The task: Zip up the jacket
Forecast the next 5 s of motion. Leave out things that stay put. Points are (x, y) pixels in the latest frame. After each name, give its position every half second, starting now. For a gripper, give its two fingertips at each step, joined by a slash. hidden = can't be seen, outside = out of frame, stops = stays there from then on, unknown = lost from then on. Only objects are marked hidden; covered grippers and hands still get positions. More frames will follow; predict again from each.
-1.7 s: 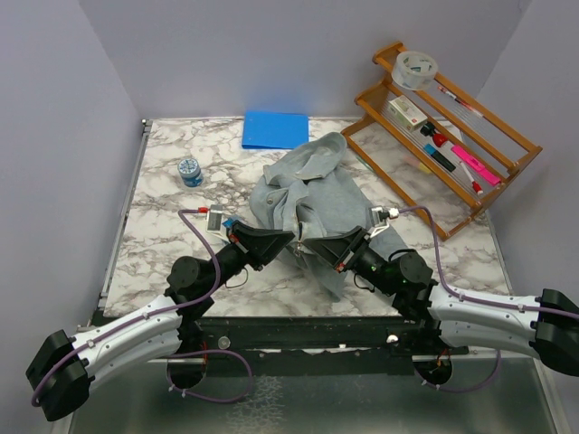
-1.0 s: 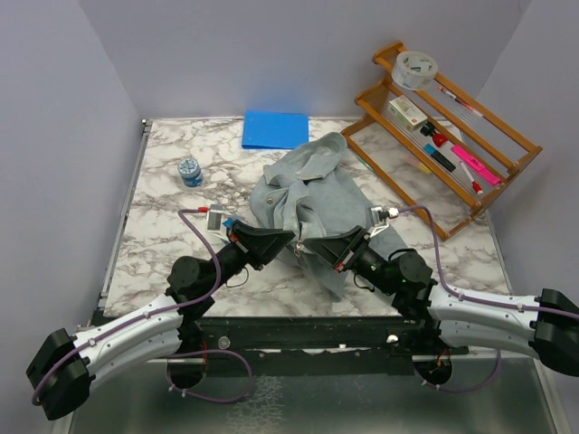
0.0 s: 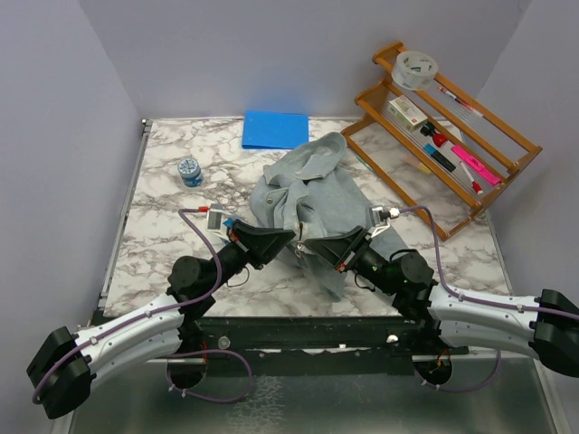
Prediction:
robot's left gripper: (294, 230)/(294, 230) (294, 230)/(294, 230) (293, 229)/(293, 229) (290, 226)/(290, 226) (291, 226)/(291, 226) (291, 226)/(291, 226) (292, 228)/(292, 228) (294, 231)/(294, 231) (298, 233)/(298, 233) (297, 244)/(297, 244) (295, 271)/(295, 271)
robot's right gripper: (304, 241)/(304, 241) (305, 237)/(305, 237) (302, 236)/(302, 236) (302, 238)/(302, 238) (302, 237)/(302, 237) (303, 233)/(303, 233) (302, 233)/(302, 233) (305, 230)/(305, 230) (306, 226)/(306, 226) (296, 234)/(296, 234) (300, 261)/(300, 261)

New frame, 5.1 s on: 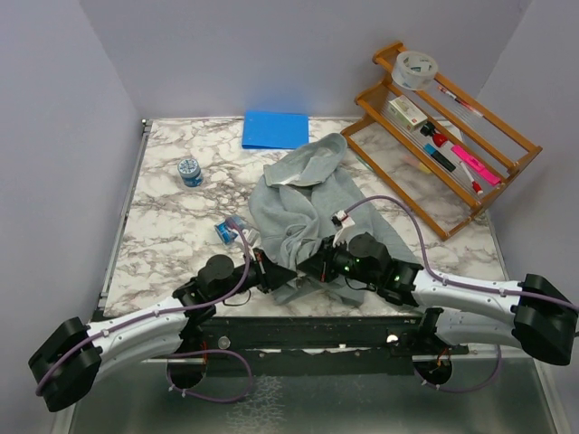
robot's left gripper: (296, 273)/(296, 273) (295, 281)/(295, 281) (296, 286)/(296, 286) stops
robot's right gripper: (300, 264)/(301, 263) (317, 268)/(325, 264) (319, 258)/(330, 239) (308, 309)/(303, 285) (299, 299)/(293, 281) (295, 297)/(290, 280) (290, 300)/(287, 284) (289, 299)/(288, 293) (289, 299)/(289, 298) (288, 297)/(288, 297) (294, 291)/(294, 291)

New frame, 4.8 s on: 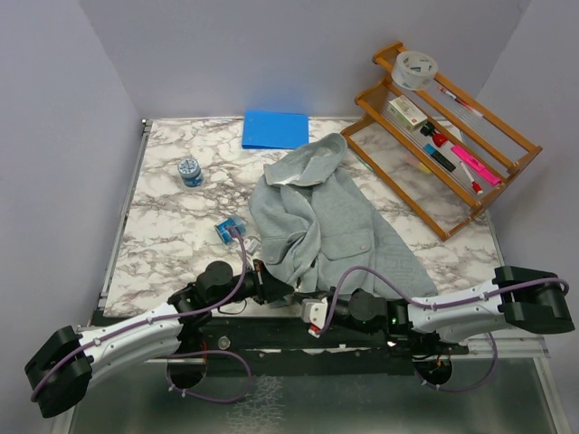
grey jacket: (329, 226) (329, 226) (329, 226) (329, 225) (329, 224) (328, 220) (333, 205) (336, 209) (338, 220) stops
robot's left gripper: (293, 287)/(293, 287) (293, 287)/(293, 287) (293, 286)/(293, 286) (293, 286)/(293, 286) (283, 270)/(283, 270) (269, 232)/(269, 232) (302, 132)/(302, 132) (303, 120)/(303, 120) (255, 240)/(255, 240) (252, 242)/(252, 242) (232, 233)/(232, 233)
robot's right gripper: (293, 295)/(293, 295) (295, 284)/(295, 284) (299, 265)/(299, 265) (305, 241)/(305, 241) (299, 221)/(299, 221) (301, 188)/(301, 188) (352, 108)/(352, 108) (354, 95)/(354, 95) (297, 211)/(297, 211) (308, 199)/(308, 199) (333, 173)/(333, 173)

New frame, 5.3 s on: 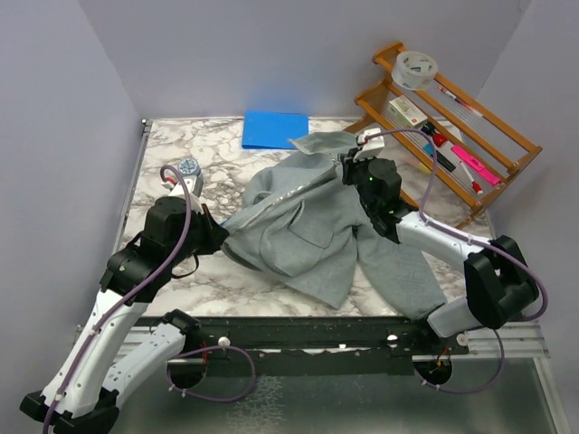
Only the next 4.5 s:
grey jacket: (332, 223) (329, 222) (326, 220) (328, 216) (333, 212) (345, 222) stops
robot's left gripper: (225, 231)/(225, 231) (214, 226)/(214, 226) (205, 221)/(205, 221) (193, 225)/(193, 225) (208, 201)/(208, 201) (257, 245)/(260, 245) (224, 197)/(256, 197) (208, 203)/(236, 196) (199, 197)/(230, 196) (200, 197)/(232, 197)
robot's right gripper: (344, 155)/(344, 155) (360, 135)/(360, 135) (357, 116)/(357, 116) (369, 108)/(369, 108) (396, 88)/(396, 88) (377, 156)/(383, 156) (378, 173)/(404, 173) (373, 201)/(401, 199) (382, 209)/(411, 201) (383, 207)/(413, 198)

